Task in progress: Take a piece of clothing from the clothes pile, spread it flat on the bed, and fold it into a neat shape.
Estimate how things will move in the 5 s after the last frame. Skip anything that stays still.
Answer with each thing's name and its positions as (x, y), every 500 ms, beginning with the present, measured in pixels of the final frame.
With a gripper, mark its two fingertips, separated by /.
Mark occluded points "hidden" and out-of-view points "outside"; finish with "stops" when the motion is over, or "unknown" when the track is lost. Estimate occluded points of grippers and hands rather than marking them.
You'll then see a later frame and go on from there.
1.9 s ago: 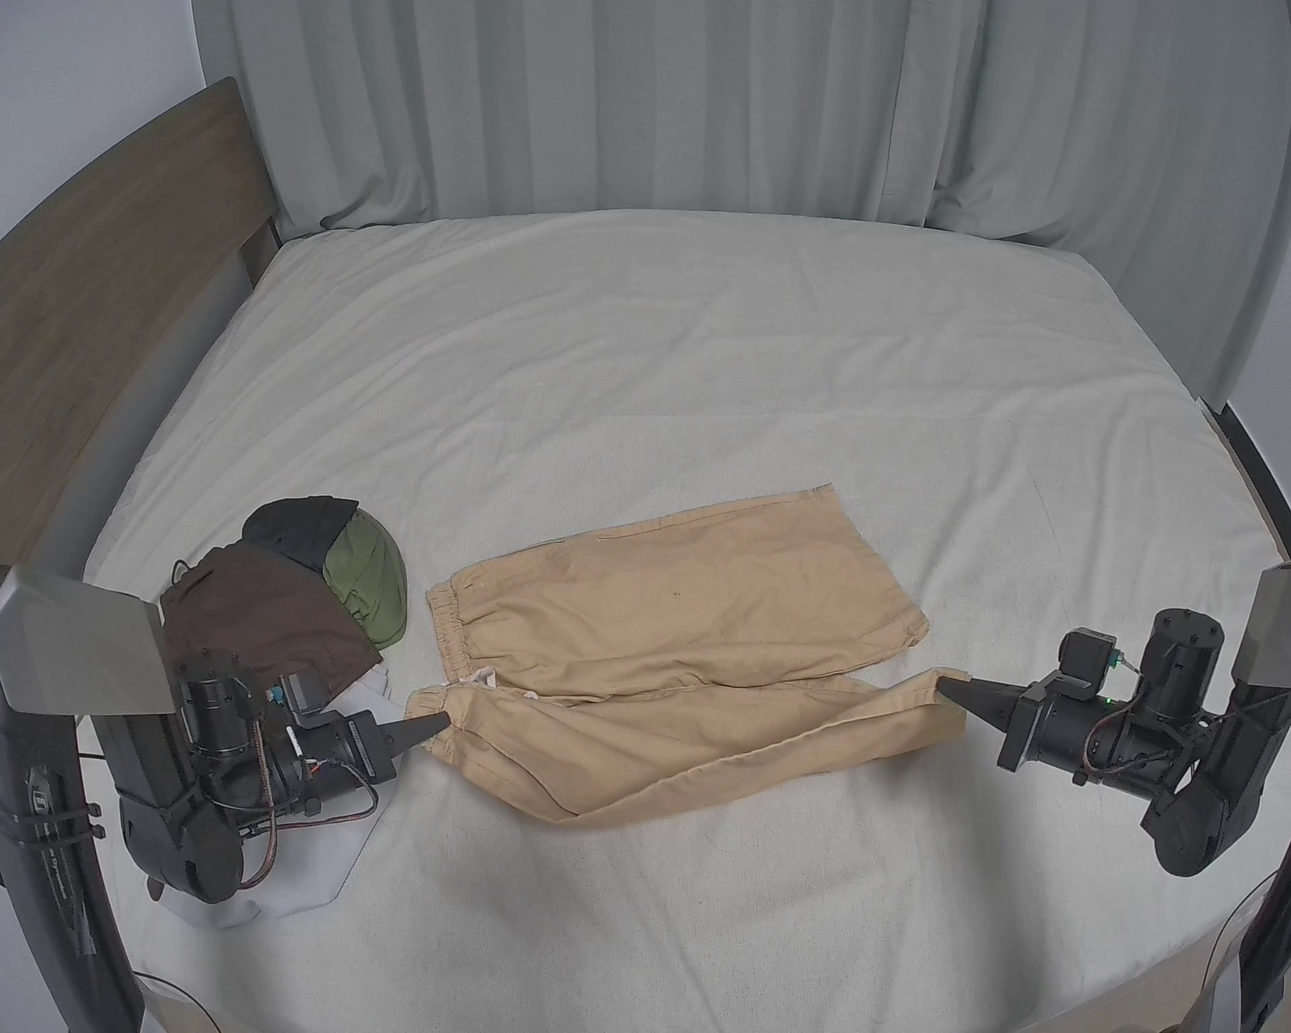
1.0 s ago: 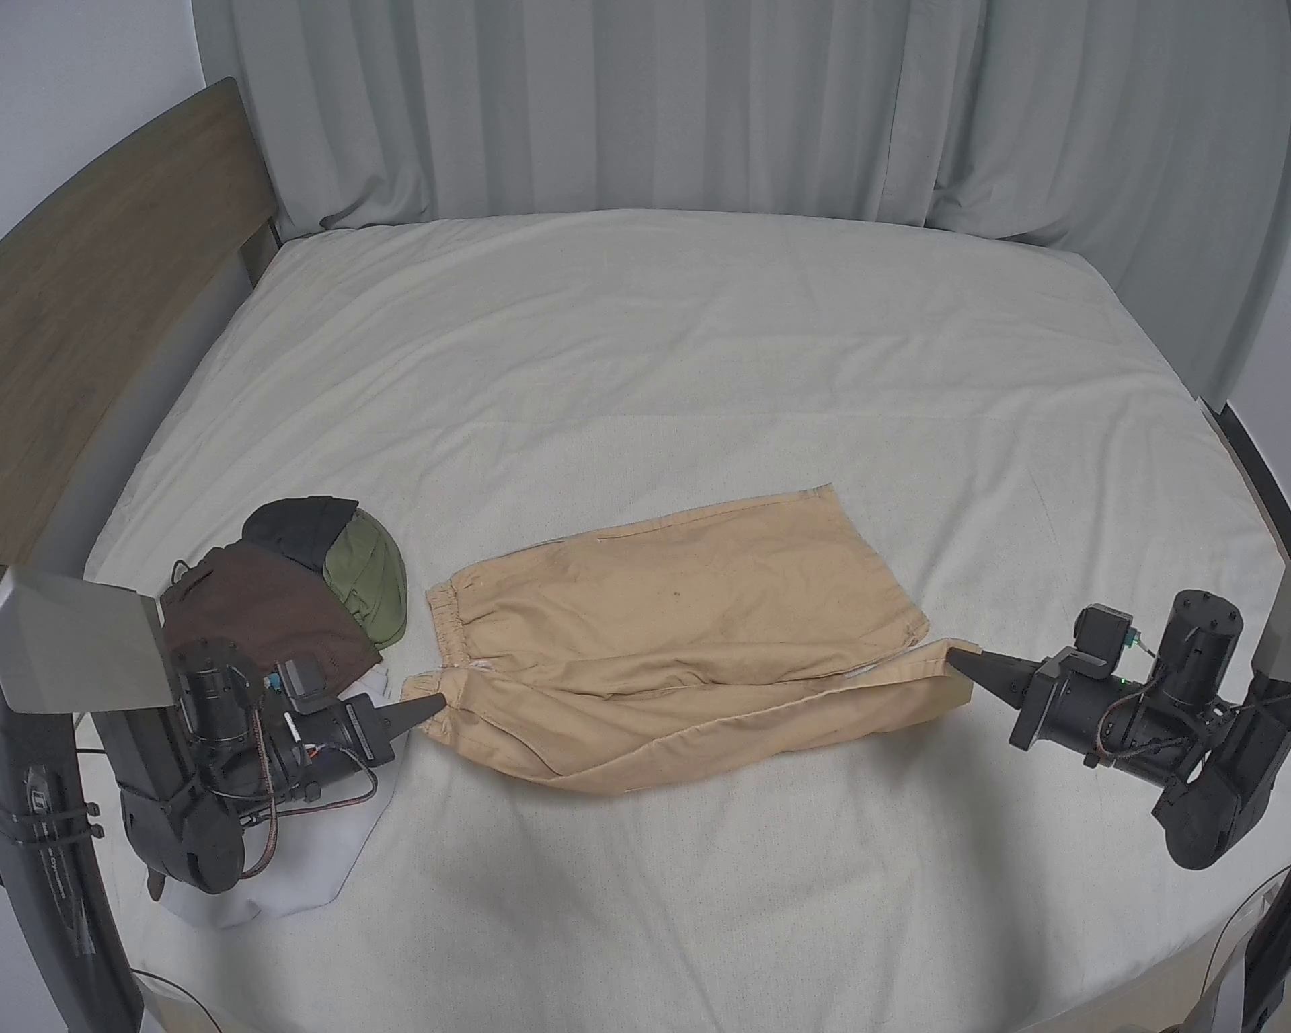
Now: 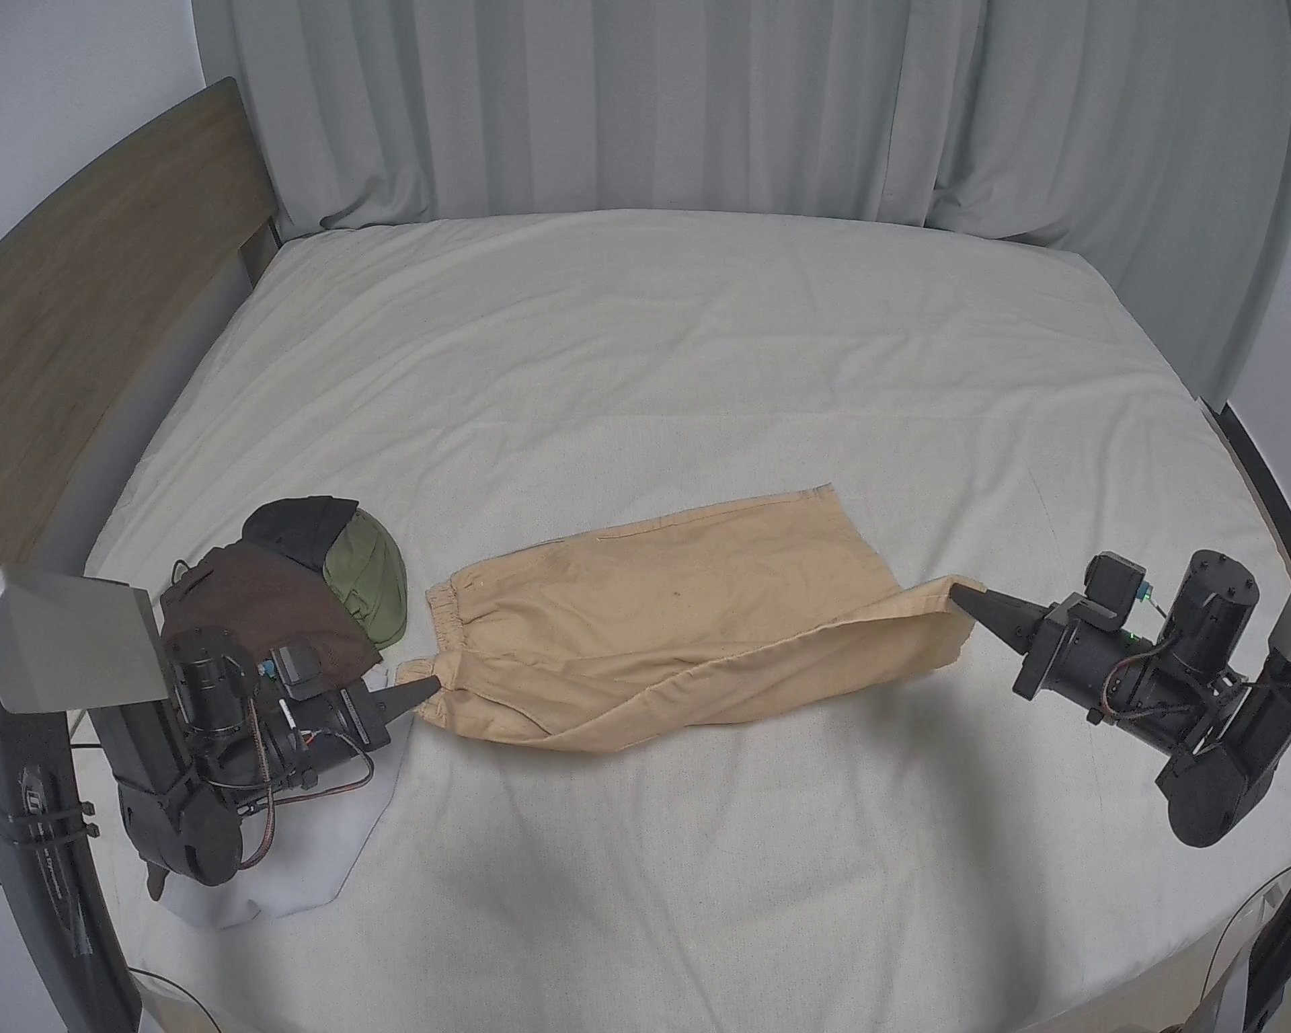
khaki shorts: (684, 627) (692, 618) (698, 610) (698, 603) (700, 595) (700, 595) (690, 600) (681, 603) (668, 601) stops
robot's left gripper: (433, 686)/(436, 685) (424, 663)/(428, 661) (416, 630)/(420, 627) (422, 627)/(426, 624) (426, 613)/(430, 610) (432, 613)/(436, 610) (439, 616)/(443, 612) (441, 624)/(451, 616) (414, 613)/(454, 567) (393, 550)/(430, 500) (375, 469)/(409, 412)
robot's right gripper: (956, 587)/(958, 586) (951, 531)/(954, 530) (935, 512)/(938, 511) (923, 481)/(926, 481) (905, 451)/(908, 451) (900, 456)/(903, 456) (879, 468)/(882, 467) (870, 483)/(876, 482) (836, 523)/(893, 514) (812, 649)/(872, 634) (819, 731)/(879, 715)

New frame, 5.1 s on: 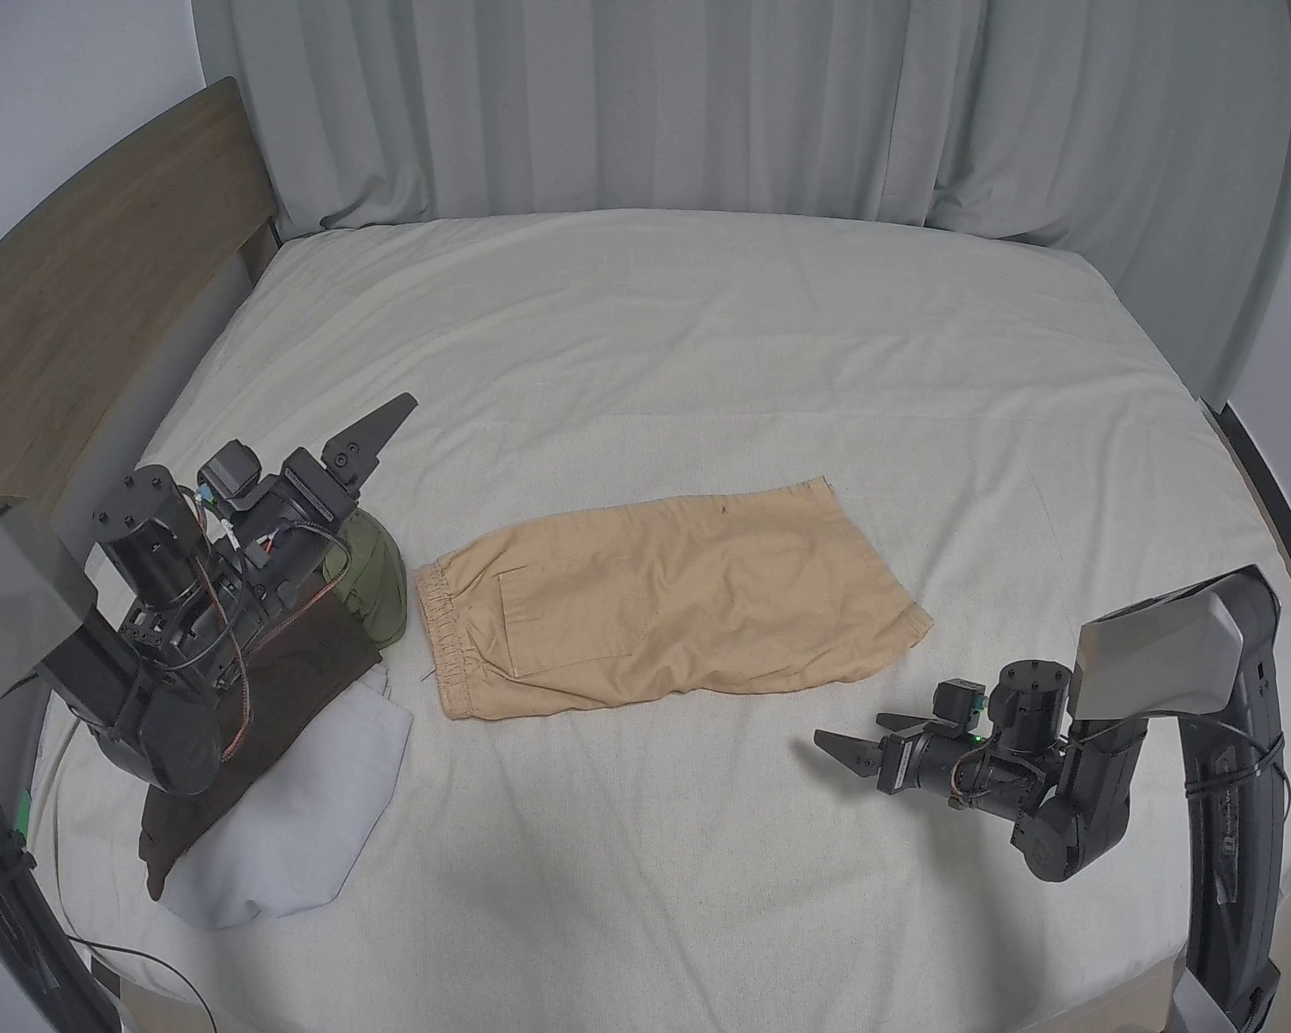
khaki shorts: (668, 601) (668, 601) (668, 601) (668, 601) (670, 601) (678, 613) (700, 650) (726, 702) (736, 725) stops
robot's left gripper: (374, 463)/(410, 408) (364, 459)/(432, 443) (366, 478)/(451, 504) (371, 484)/(454, 510) (385, 509)/(464, 543) (386, 521)/(464, 553) (390, 529)/(468, 561) (393, 535)/(471, 566) stops
robot's right gripper: (819, 730)/(879, 714) (809, 697)/(866, 695) (768, 652)/(821, 661) (746, 645)/(797, 657) (771, 655)/(775, 656) (784, 679)/(787, 680) (812, 723)/(816, 724) (848, 792)/(852, 793) (859, 809)/(863, 810) (794, 912)/(866, 901) (738, 941)/(809, 897)

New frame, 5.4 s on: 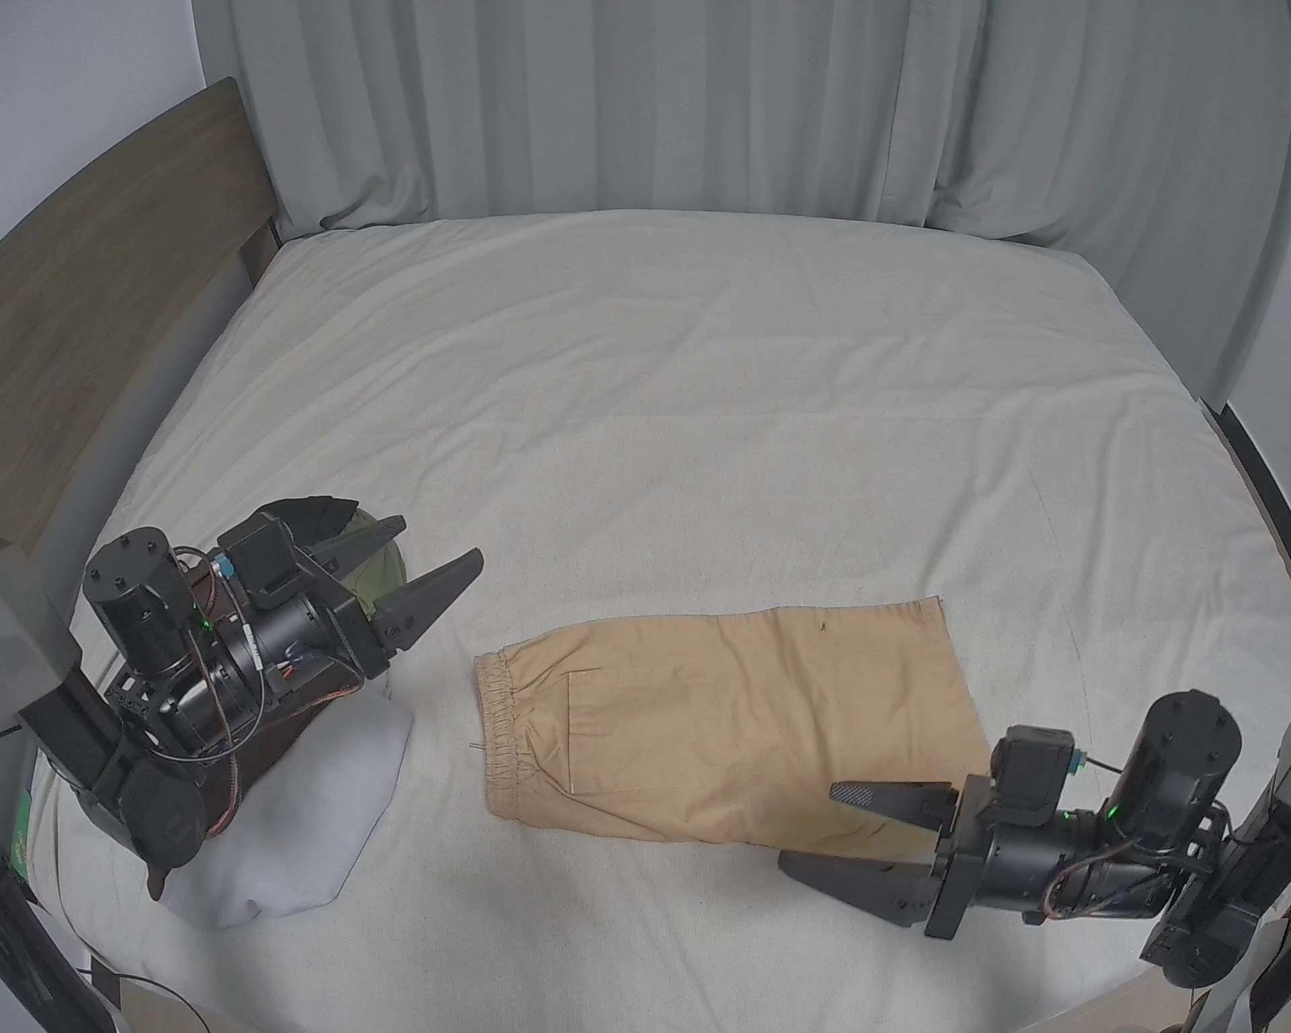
khaki shorts: (736, 726) (736, 726) (736, 726) (736, 726) (736, 726) (736, 726) (736, 726) (736, 726) (736, 727) (725, 728) (698, 728)
robot's left gripper: (404, 526)/(477, 561) (413, 543)/(485, 580) (425, 564)/(497, 602) (448, 619)/(512, 633) (470, 701)/(532, 709) (478, 744)/(540, 751) (487, 774)/(546, 776) (521, 770)/(570, 742) (528, 747)/(567, 723) (537, 738)/(543, 734) (484, 720)/(490, 716)
robot's right gripper: (783, 856)/(834, 787) (855, 691)/(901, 656) (853, 683)/(900, 648) (849, 689)/(897, 656) (839, 704)/(890, 672) (836, 712)/(887, 680) (829, 724)/(882, 693) (825, 732)/(878, 701) (824, 736)/(878, 705) stops

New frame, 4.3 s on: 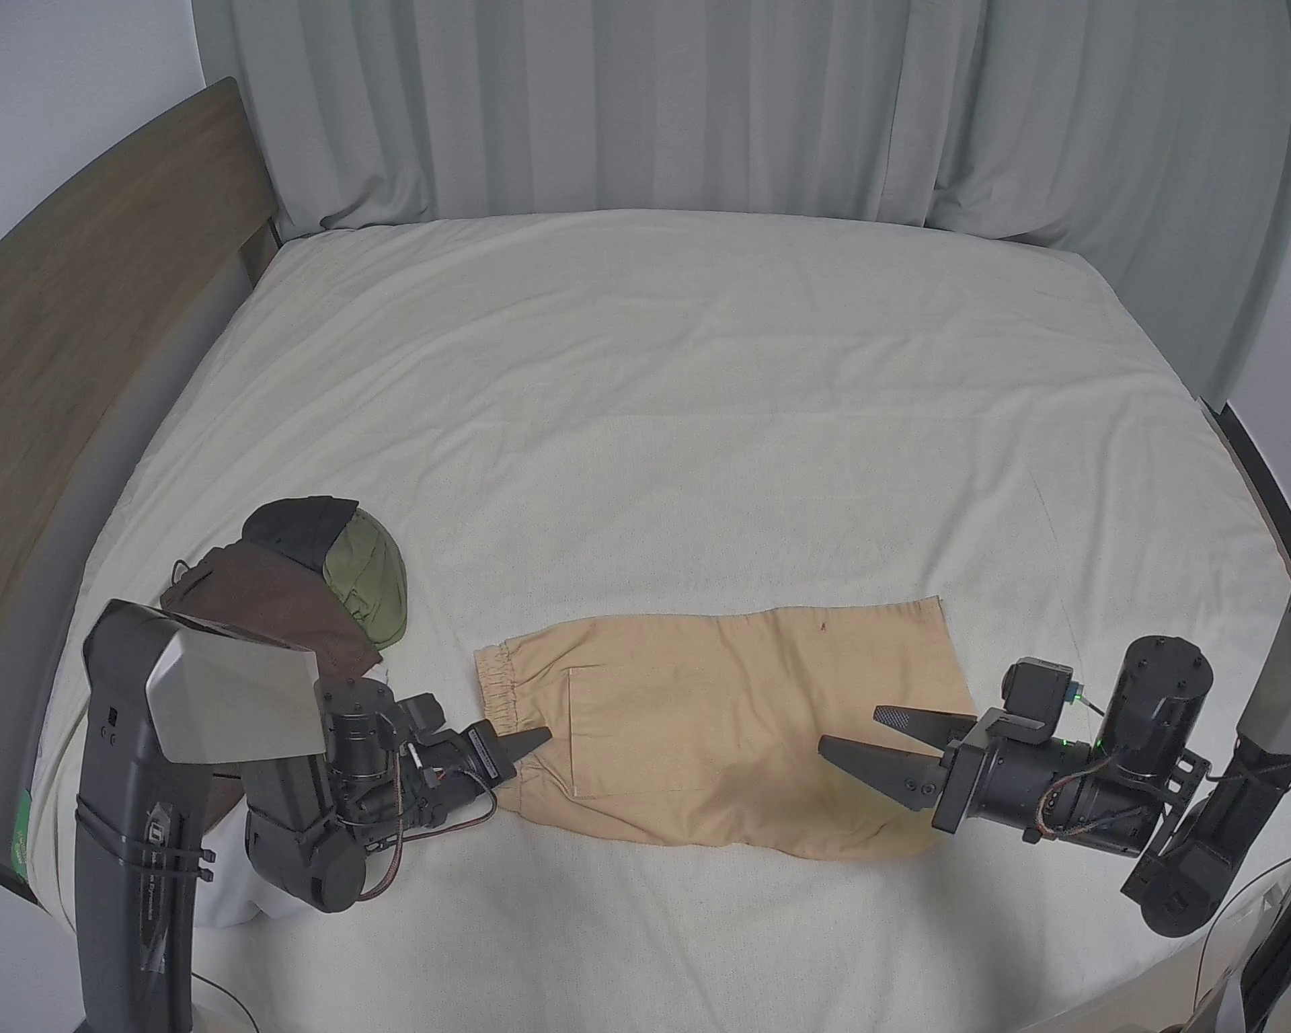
khaki shorts: (736, 728) (709, 728) (677, 727) (652, 728) (644, 730) (649, 728) (661, 723) (675, 718) (691, 713) (717, 716) (747, 728)
robot's left gripper: (543, 739)/(549, 735) (505, 733)/(511, 729) (458, 708)/(464, 704) (423, 707)/(428, 703) (417, 709)/(422, 706) (446, 698)/(451, 696) (482, 667)/(488, 665) (502, 668)/(508, 666) (546, 637)/(552, 634) (605, 649)/(611, 646) (685, 697)/(691, 694)
robot's right gripper: (824, 739)/(878, 708) (825, 744)/(879, 713) (824, 745)/(879, 715) (825, 746)/(879, 716) (825, 747)/(879, 716) (826, 750)/(880, 719) (834, 748)/(891, 711) (839, 741)/(895, 704) (855, 679)/(912, 650) (881, 594)/(935, 576) (885, 587)/(939, 570)

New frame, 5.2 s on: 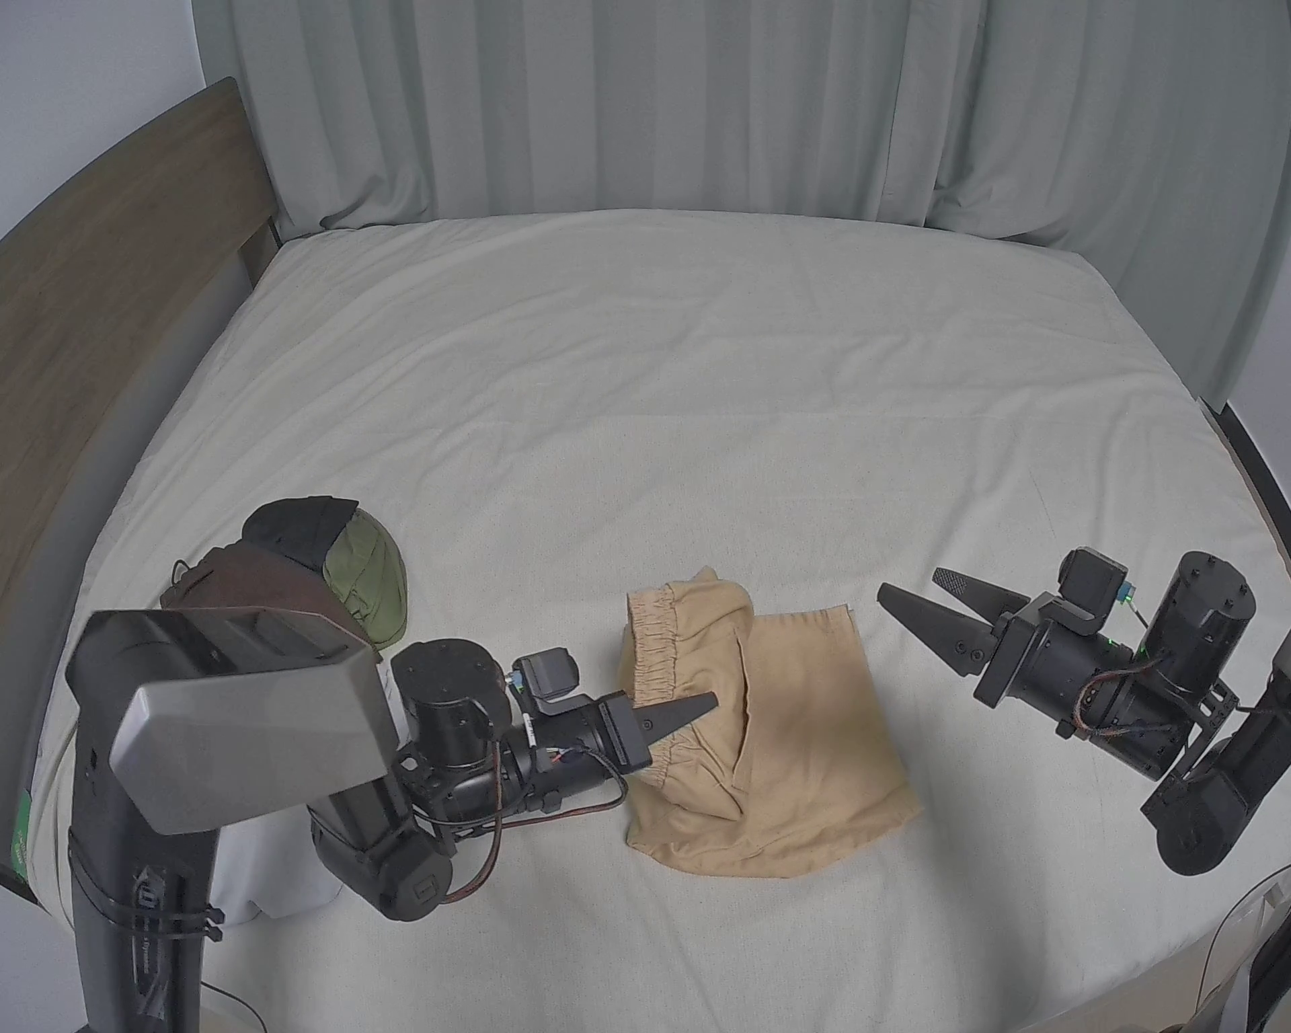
khaki shorts: (758, 732) (762, 736) (765, 736) (769, 738) (773, 740) stops
robot's left gripper: (705, 704)/(712, 702) (739, 710)/(746, 708) (754, 700)/(761, 698) (731, 707)/(784, 689) (729, 702)/(788, 684) (615, 664)/(686, 677) (500, 643)/(569, 679) stops
robot's right gripper: (885, 587)/(939, 571) (884, 587)/(938, 571) (887, 583)/(940, 567) (889, 584)/(942, 568) (885, 603)/(939, 587) (844, 703)/(904, 691) (822, 738)/(883, 743) (808, 817)/(873, 812) (811, 770)/(875, 771) (824, 690)/(885, 705) (826, 702)/(888, 718)

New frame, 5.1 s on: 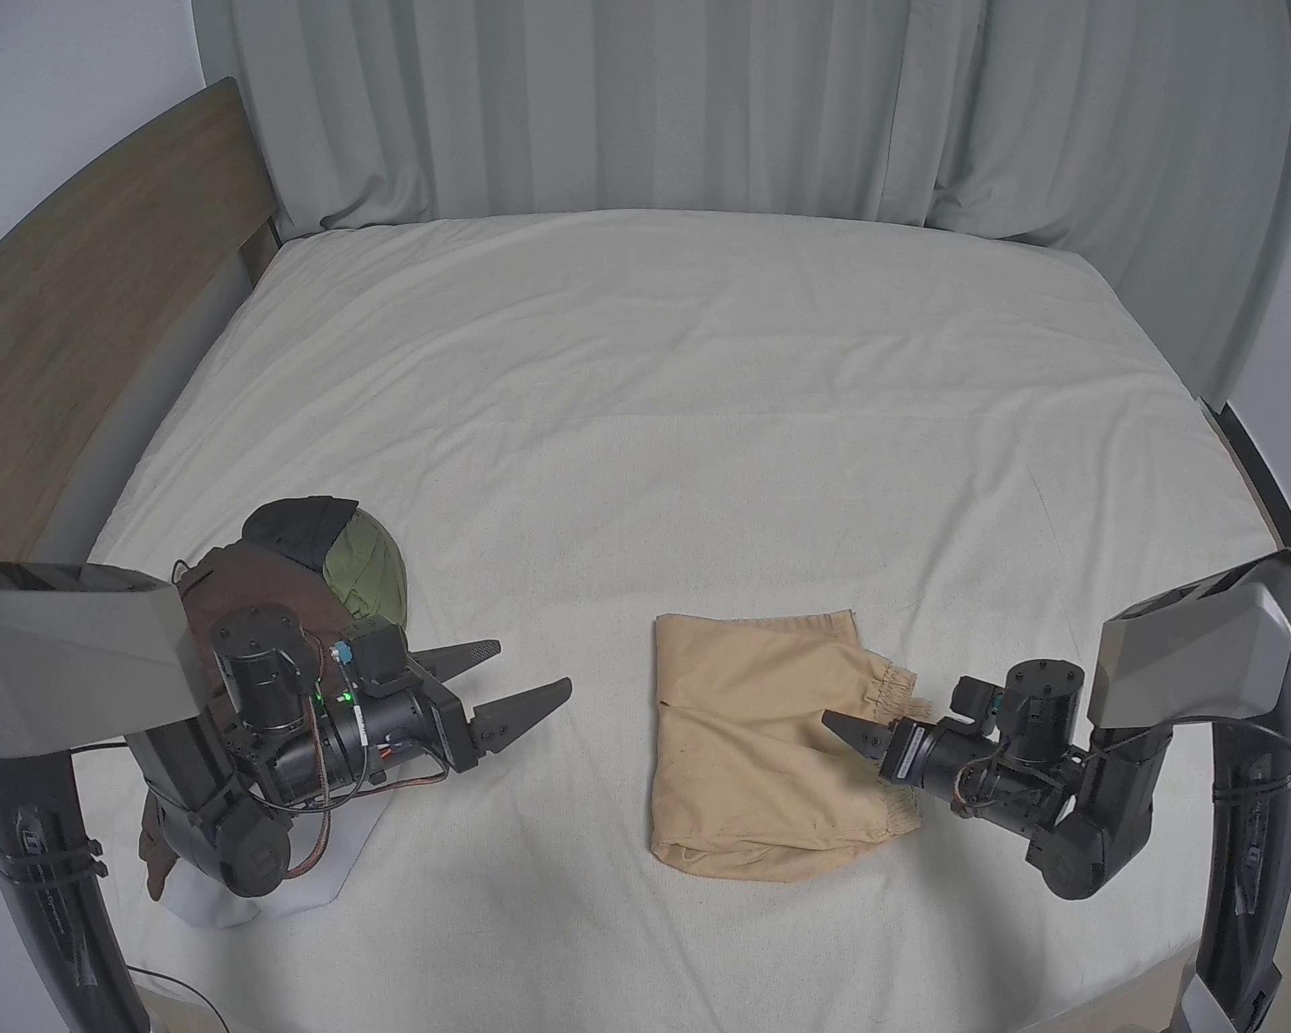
khaki shorts: (781, 747) (781, 747) (781, 747) (781, 747) (781, 746) (784, 745) (782, 741) (781, 736) (782, 729) (783, 722) (765, 689)
robot's left gripper: (499, 649)/(567, 688) (499, 650)/(567, 690) (499, 650)/(567, 690) (499, 651)/(567, 691) (499, 649)/(567, 689) (498, 649)/(567, 691) (497, 652)/(566, 700) (496, 652)/(566, 699) (490, 641)/(560, 696) (481, 621)/(551, 681) (466, 610)/(534, 674)
robot's right gripper: (828, 711)/(890, 724) (882, 804)/(943, 780) (874, 823)/(934, 806) (853, 810)/(910, 807) (826, 802)/(881, 805) (851, 804)/(860, 804) (852, 792)/(862, 792) (842, 769)/(852, 768) (833, 739)/(843, 736) (833, 703)/(842, 699) (826, 676)/(833, 670)

